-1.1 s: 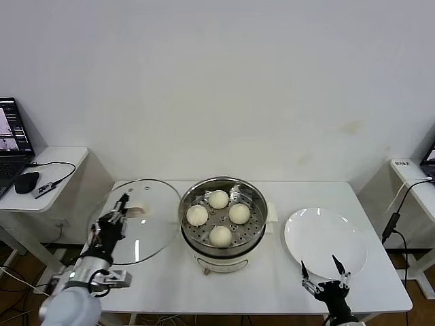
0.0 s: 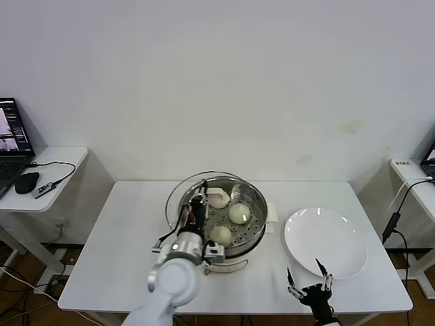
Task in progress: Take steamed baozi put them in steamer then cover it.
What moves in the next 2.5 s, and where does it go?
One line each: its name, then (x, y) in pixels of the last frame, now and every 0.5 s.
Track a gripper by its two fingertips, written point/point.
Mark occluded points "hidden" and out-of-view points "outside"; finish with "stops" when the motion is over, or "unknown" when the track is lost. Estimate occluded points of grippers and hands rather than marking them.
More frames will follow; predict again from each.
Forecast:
glass lid with white handle: (211, 211) (219, 212) (223, 213) stops
robot's left gripper: (205, 181)/(205, 183) (220, 181)/(220, 183) (221, 187)/(222, 188) (221, 185)/(222, 192) (216, 185)/(221, 204) (172, 208)/(197, 227)

